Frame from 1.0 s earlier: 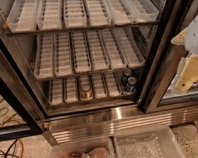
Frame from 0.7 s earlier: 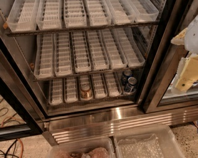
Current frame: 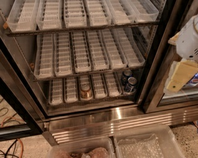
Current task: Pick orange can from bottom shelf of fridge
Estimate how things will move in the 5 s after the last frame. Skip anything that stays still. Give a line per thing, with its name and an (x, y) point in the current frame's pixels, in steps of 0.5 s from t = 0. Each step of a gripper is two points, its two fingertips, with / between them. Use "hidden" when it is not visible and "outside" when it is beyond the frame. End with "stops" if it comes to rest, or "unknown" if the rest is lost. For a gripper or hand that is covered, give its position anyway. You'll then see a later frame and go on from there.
gripper with yellow fingers: (166, 92)/(168, 42) (157, 103)/(162, 58) (153, 110)/(159, 68) (140, 120)/(148, 83) (128, 130)/(136, 98) (115, 132)/(129, 104) (113, 127)/(129, 102) (109, 120)/(127, 98) (101, 108)/(120, 88) (99, 108)/(118, 89) (93, 108)/(113, 90)

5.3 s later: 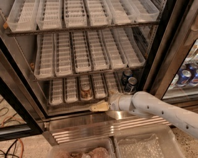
gripper with yellow fingers: (90, 108)/(110, 91) (84, 107)/(105, 89) (80, 105)/(102, 88) (77, 104)/(99, 86) (73, 104)/(95, 85) (70, 104)/(92, 84) (71, 100)/(89, 85) (75, 95)/(88, 85) (77, 93)/(88, 85) (77, 92)/(88, 85) (77, 89)/(88, 82)

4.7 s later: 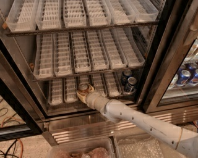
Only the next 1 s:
orange can: (84, 91) (84, 88) (86, 87)
gripper with yellow fingers: (77, 91)/(88, 85) (77, 89)/(89, 82) (78, 89)/(91, 81)

